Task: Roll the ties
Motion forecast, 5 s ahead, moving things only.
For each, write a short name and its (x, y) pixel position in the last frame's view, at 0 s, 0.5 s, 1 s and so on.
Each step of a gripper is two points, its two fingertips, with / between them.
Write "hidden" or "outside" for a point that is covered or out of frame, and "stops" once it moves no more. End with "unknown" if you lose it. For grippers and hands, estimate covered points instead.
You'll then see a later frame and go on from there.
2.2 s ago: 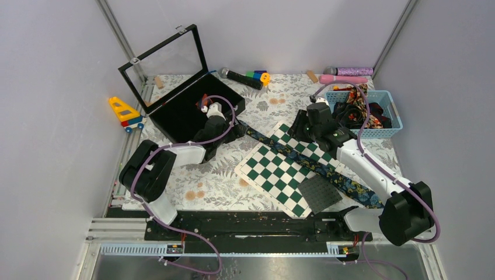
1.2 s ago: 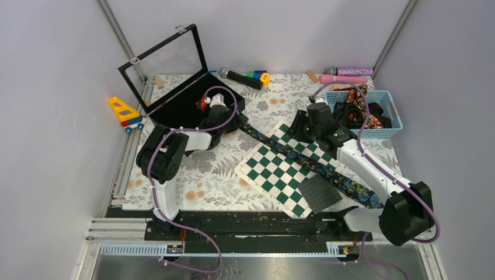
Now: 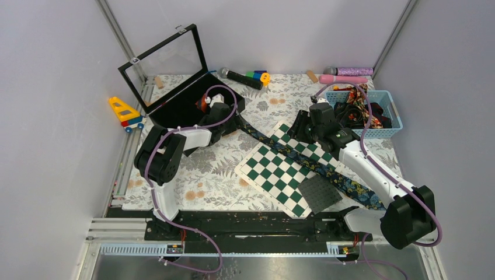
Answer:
robot's left gripper: (232, 127)/(244, 121) (230, 125)/(242, 118) (234, 124)/(243, 119) (235, 124)/(241, 121) (231, 129)/(234, 128) (225, 138)/(227, 137) (219, 148)/(221, 147) (217, 151)/(220, 150) (219, 149)/(222, 148) (220, 140)/(223, 139) (219, 142)/(222, 140)
robot's right gripper: (288, 132)/(296, 135) (288, 132)/(296, 134) (289, 131)/(297, 133) (289, 131)/(297, 133) (288, 131)/(297, 134) (289, 136)/(298, 138) (289, 138)/(298, 140) (291, 140)/(300, 142) (316, 161)/(317, 162) (319, 169)/(319, 169) (319, 169)/(319, 169)

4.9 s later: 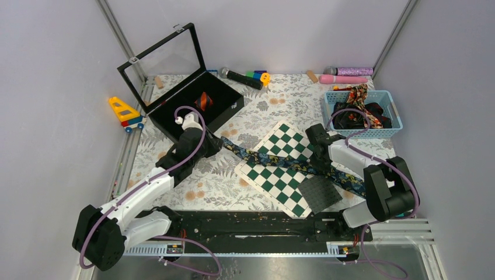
robot's left gripper: (219, 142)/(222, 140) (210, 135)/(215, 132) (205, 151)/(217, 145) (209, 157)/(220, 151) (214, 154)/(219, 151) (215, 150)/(216, 149) (212, 140)/(213, 140) (207, 151)/(207, 151) (204, 158)/(208, 156) (196, 156)/(207, 149) (194, 152)/(203, 146)
robot's right gripper: (319, 169)/(319, 169) (319, 169)/(319, 169) (318, 169)/(318, 169) (318, 169)/(318, 169) (318, 169)/(318, 169) (318, 169)/(318, 169) (318, 168)/(318, 168) (317, 168)/(317, 168) (317, 168)/(317, 168) (318, 166)/(318, 166) (293, 151)/(293, 151)

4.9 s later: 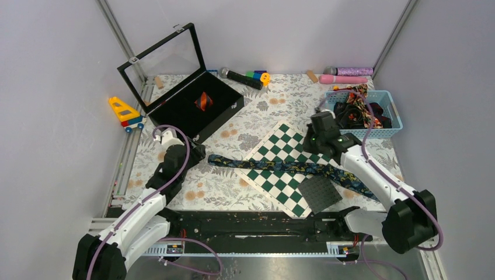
robot's left gripper: (194, 151)/(203, 146) (194, 154)/(202, 149) (193, 155)/(202, 150) (193, 156)/(201, 151) (193, 157)/(201, 152) (193, 158)/(201, 153) (193, 158)/(201, 153) (192, 159)/(201, 152) (196, 158)/(206, 152) (199, 160)/(207, 155) (194, 161)/(202, 156)
robot's right gripper: (302, 147)/(302, 147) (267, 169)/(267, 169) (261, 173)/(261, 173) (262, 174)/(262, 174) (264, 173)/(264, 173) (263, 170)/(263, 170) (263, 169)/(263, 169) (252, 162)/(252, 162) (227, 150)/(227, 150) (218, 156)/(218, 156) (211, 159)/(211, 159)

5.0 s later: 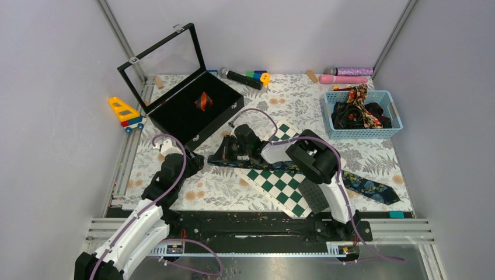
robot's left gripper: (193, 161)/(202, 156) (192, 162)/(201, 157) (191, 163)/(199, 159) (191, 163)/(200, 157) (196, 163)/(199, 161) (199, 159)/(199, 159) (204, 157)/(204, 157) (207, 158)/(207, 158) (209, 157)/(209, 157) (212, 154)/(212, 154) (216, 151)/(216, 151)
robot's right gripper: (211, 159)/(211, 159) (211, 161)/(211, 161) (212, 162)/(212, 162) (212, 144)/(212, 144) (230, 161)/(230, 161) (227, 160)/(227, 160) stops

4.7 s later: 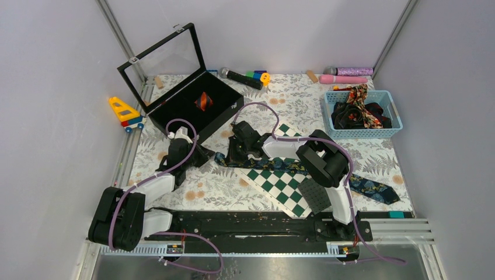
robot's left gripper: (214, 152)/(214, 152) (221, 152)/(221, 152) (226, 152)/(226, 152) (228, 154)/(228, 153) stops
robot's right gripper: (226, 162)/(226, 162) (226, 162)/(226, 162) (226, 162)/(226, 162) (224, 162)/(224, 162) (228, 162)/(228, 162) (233, 159)/(233, 159) (237, 158)/(239, 158) (234, 163)/(238, 164) (234, 162)/(238, 164) (233, 160)/(235, 161) (234, 161)/(234, 161)

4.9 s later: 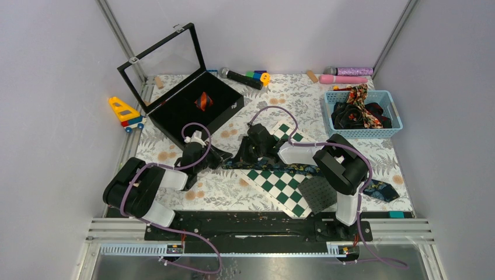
robot's left gripper: (232, 154)/(232, 154) (231, 149)/(231, 148) (229, 149)/(229, 149) (228, 155)/(228, 155) (227, 156)/(228, 156) (223, 150)/(224, 149) (225, 155)/(225, 155) (225, 160)/(226, 160) stops

